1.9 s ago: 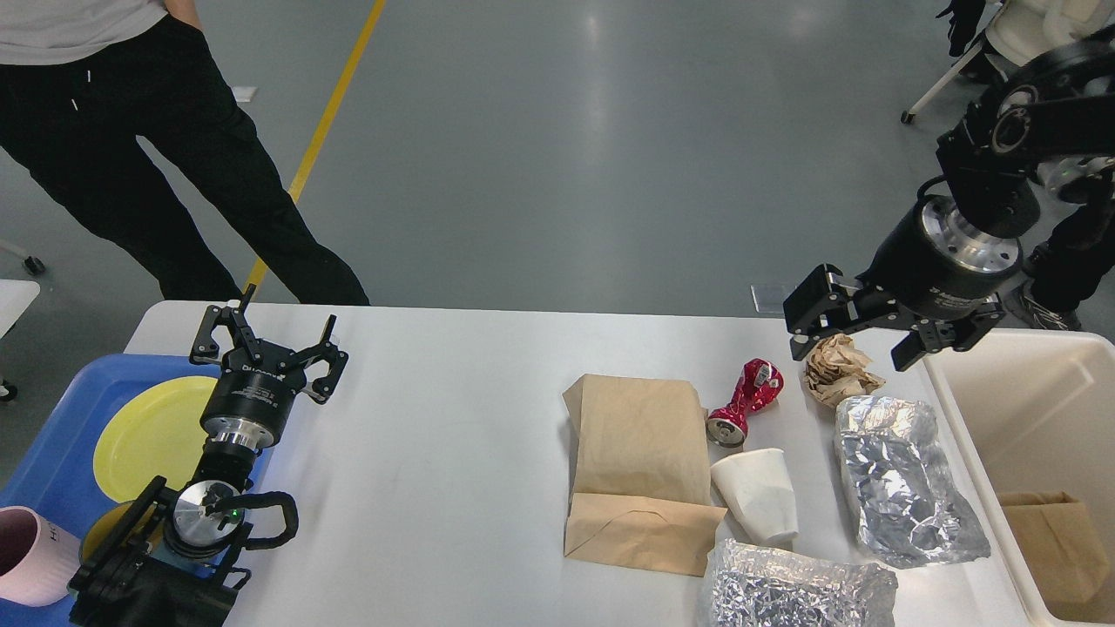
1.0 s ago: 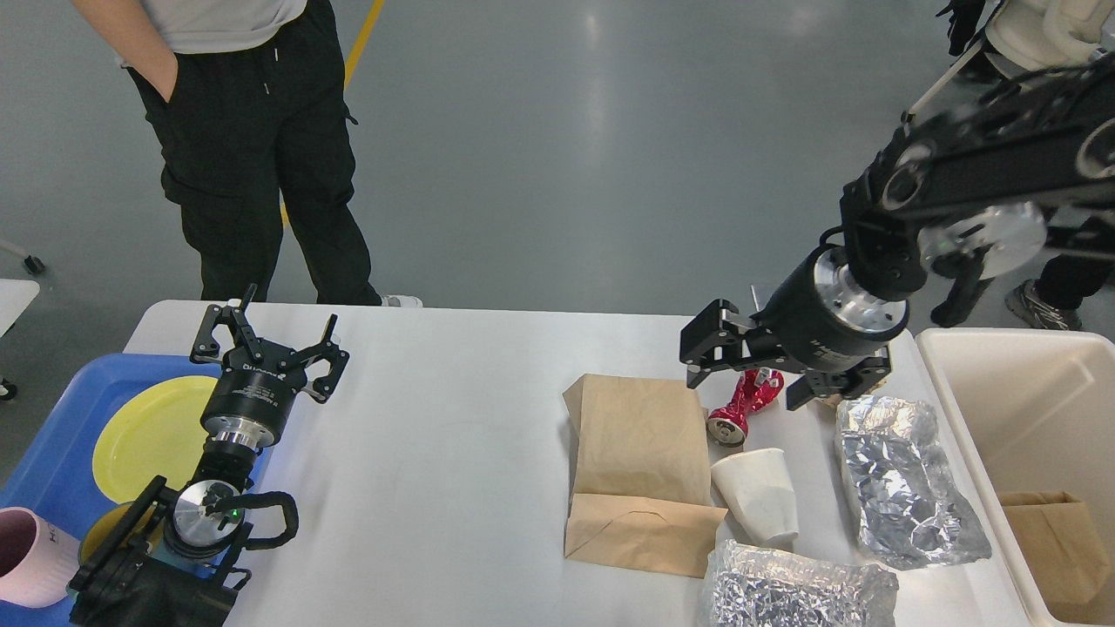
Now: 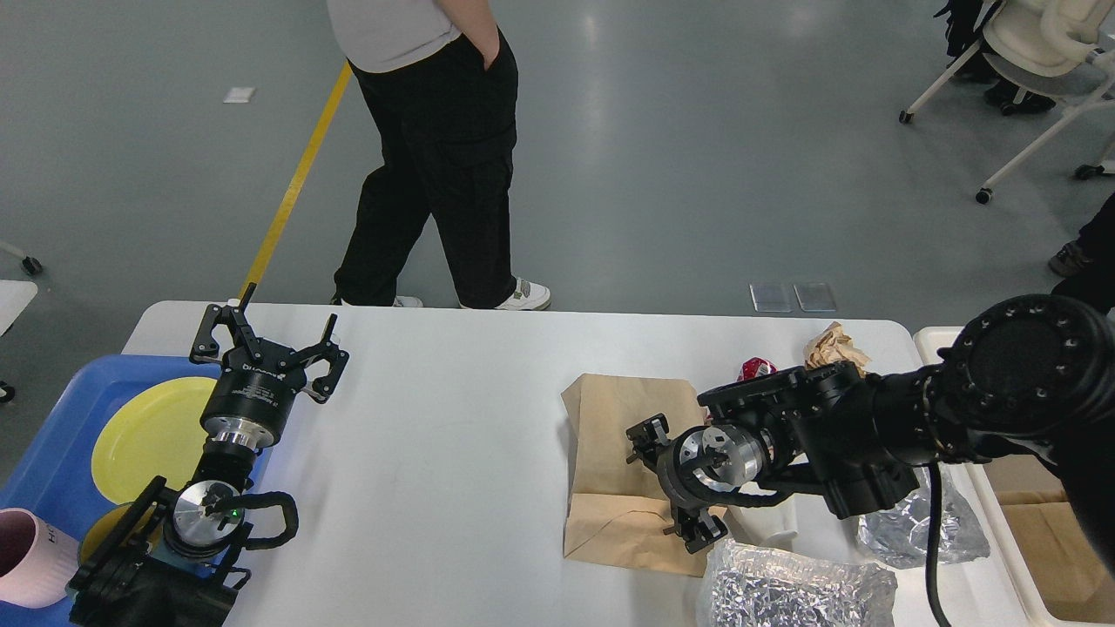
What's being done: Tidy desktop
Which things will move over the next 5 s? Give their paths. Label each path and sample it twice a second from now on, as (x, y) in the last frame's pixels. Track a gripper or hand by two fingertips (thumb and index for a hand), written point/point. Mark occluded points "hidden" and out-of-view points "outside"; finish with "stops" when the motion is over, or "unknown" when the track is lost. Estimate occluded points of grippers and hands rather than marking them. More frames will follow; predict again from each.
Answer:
flat brown paper bag: (639, 472) (628, 476) (581, 493) (577, 481) (642, 432) (773, 381) (990, 351) (1077, 444) (1066, 491) (1061, 515) (1064, 541)
robot's right gripper: (635, 455)/(666, 515) (637, 515)/(637, 516) (624, 528)/(624, 528) (619, 520)/(619, 520) (679, 424)/(679, 424) (798, 340)/(798, 340) (1022, 324)/(1022, 324) outside outside (1090, 546)/(1110, 560) (1056, 504)/outside

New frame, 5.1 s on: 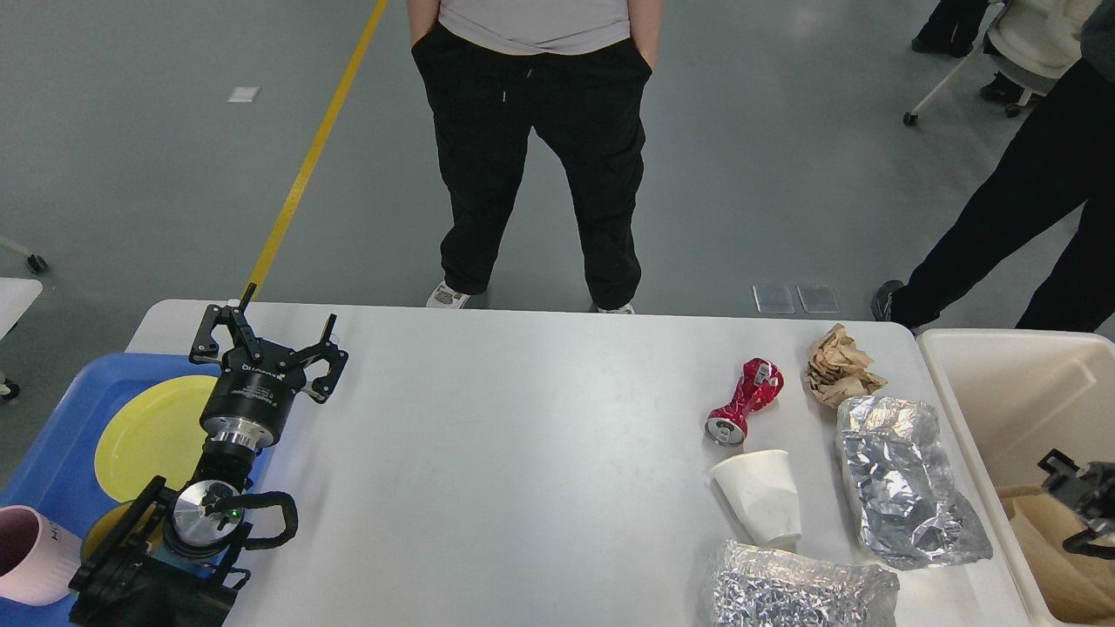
crinkled foil tray: (801, 590) (801, 590) (801, 590) (801, 590) (801, 590) (801, 590) (801, 590) (808, 589) (757, 503) (790, 407) (945, 337)
hand on the right: outside outside outside outside outside (608, 21)/(611, 37) (533, 29)/(540, 47) outside outside outside outside
robot's right gripper: (1071, 477)/outside (967, 336)/(1063, 356) (863, 343)/(978, 340) (852, 408)/(956, 416) (885, 593)/(974, 617) (846, 606)/outside outside outside (839, 614)/(839, 614) (875, 420)/(875, 420) (1017, 362)/(1017, 362)

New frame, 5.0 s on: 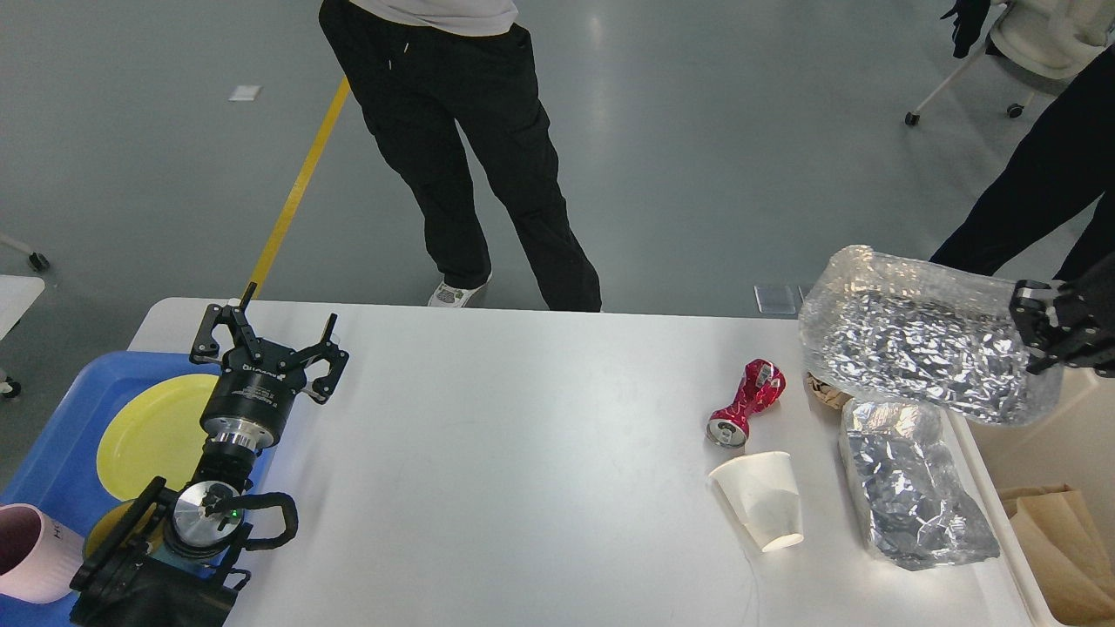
crinkled foil tray: (929, 336) (1060, 374) (1067, 490) (1051, 510) (1028, 529) (1026, 545) stops
robot's right gripper: (994, 364)/(994, 364) outside outside (1100, 567)/(1110, 575) (1072, 540)/outside (1083, 415)/outside (910, 313)/(1008, 329) (846, 358)/(956, 356) (850, 387)/(947, 396) (828, 449)/(905, 467) (818, 473)/(888, 491)

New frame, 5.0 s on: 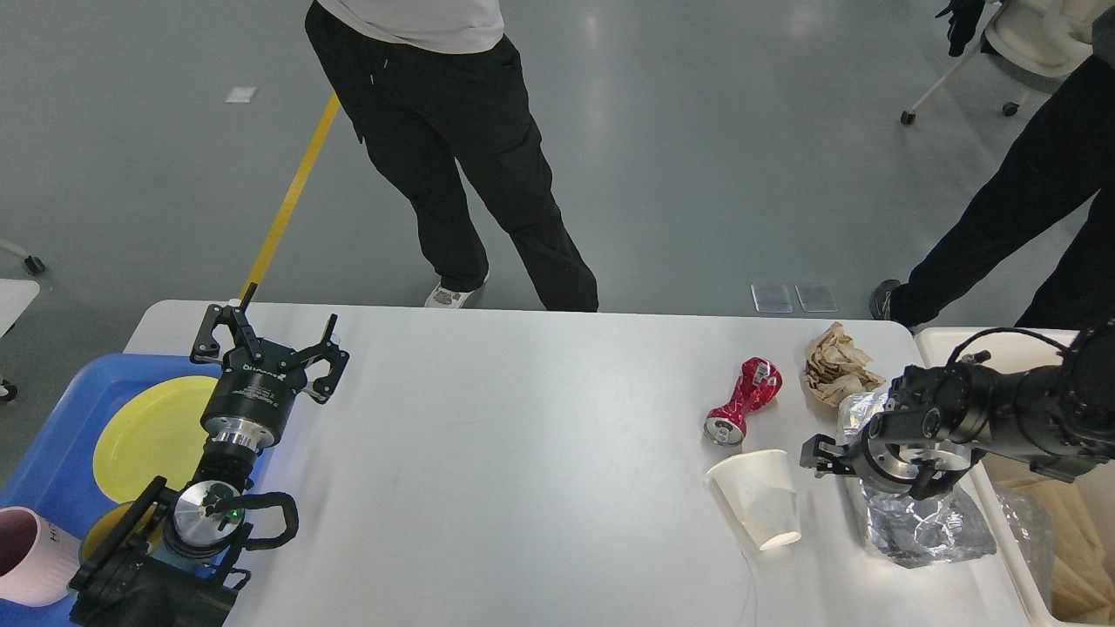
flattened foil tray: (908, 481) (908, 479) (913, 496) (934, 500) (992, 447) (1041, 430) (1093, 479) (1086, 552) (1081, 557) (1076, 550) (1075, 549)
hand on the right: outside (451, 17)/(451, 33) (468, 76)/(477, 86) (485, 96)/(487, 107) (480, 102)/(481, 113) (522, 56)/(526, 65) (515, 34)/(521, 46) outside outside outside outside
robot's right gripper: (818, 472)/(889, 491) (850, 487)/(850, 487) (852, 490)/(852, 490) (862, 487)/(862, 487) (896, 403)/(896, 403) (936, 370)/(936, 370) (1079, 413)/(1079, 413) (1059, 496)/(1059, 496) (1014, 467)/(1086, 512) (1044, 399)/(1113, 447) (925, 361)/(1007, 381)

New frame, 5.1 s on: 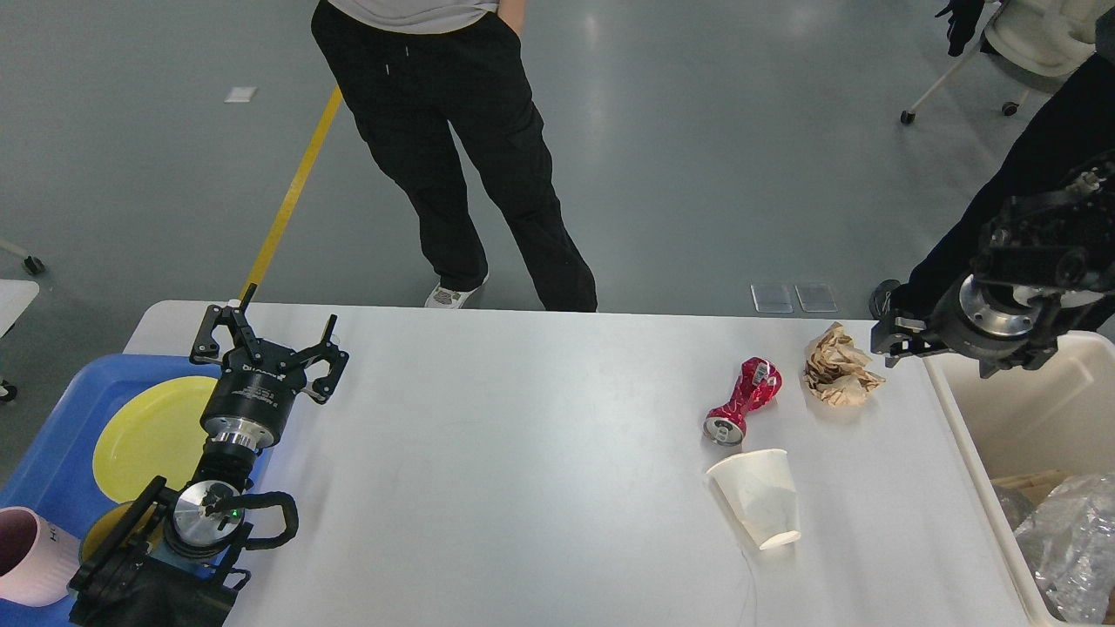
white paper cup: (760, 496) (760, 496) (760, 496) (760, 496) (760, 496) (760, 496) (764, 492) (767, 487) (785, 452) (853, 334) (994, 309)
hand on the left: outside outside outside outside outside outside outside outside outside (492, 37)/(489, 61) (503, 124)/(496, 143)
hand on the right: outside outside outside outside outside (544, 40)/(545, 51) (629, 96)/(631, 105) (715, 130)/(715, 140) (701, 144)/(700, 155) (692, 169)/(689, 181) (696, 153)/(693, 164)
robot's right gripper: (895, 359)/(980, 370) (850, 402)/(957, 406) (823, 373)/(927, 387) (822, 384)/(925, 399) (757, 453)/(837, 466) (730, 491)/(800, 495) (737, 513)/(806, 517) (768, 515)/(768, 515) (792, 496)/(792, 496) (848, 391)/(848, 391) (910, 339)/(910, 339)

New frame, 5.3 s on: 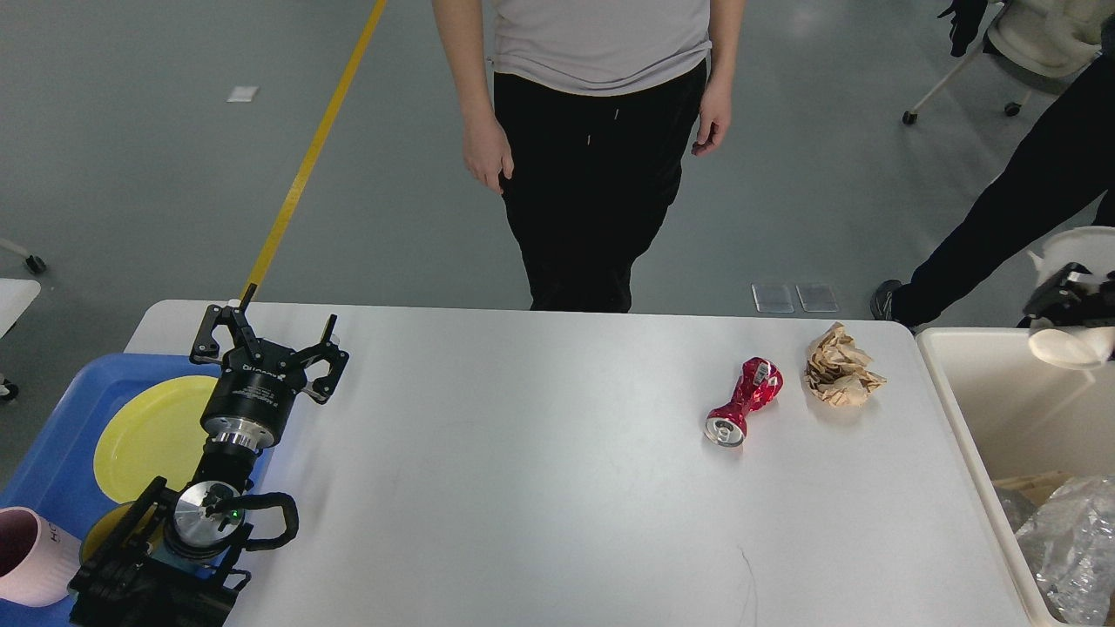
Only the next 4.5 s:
white paper cup: (1078, 294) hidden (1101, 500) (1082, 485) (1091, 458) (1060, 448) (1073, 435) (1087, 429) stops
crushed red can: (744, 402) (744, 402) (744, 402) (744, 402) (744, 402) (744, 402) (744, 402) (744, 402) (741, 407) (740, 437)
crumpled brown paper ball: (841, 367) (841, 367) (841, 367) (841, 367) (841, 367) (841, 367) (841, 367) (835, 451) (821, 495) (817, 500)
hand on the left: (509, 176)/(500, 193) (519, 174)/(512, 191) (519, 174)/(513, 192) (510, 182)/(505, 198) (525, 193)/(520, 208) (637, 208)/(626, 225) (646, 186)/(634, 201) (634, 142)/(624, 154) (628, 133)/(619, 145) (629, 144)/(620, 156)
hand on the right: (699, 143)/(695, 153) (683, 152)/(678, 164) (687, 154)/(682, 165) (689, 168)/(683, 180) (731, 200)/(726, 211) (803, 228)/(797, 238) (850, 302)/(848, 311) (846, 418)/(864, 431) (762, 388)/(788, 423) (976, 395)/(1003, 395)
robot's right gripper: (1074, 353)/(1074, 353) outside (1098, 546)/(1098, 546) (1070, 506)/outside (1081, 487)/outside outside (1088, 456)/outside (1105, 440)/outside (1095, 453)/outside (1105, 452)/outside

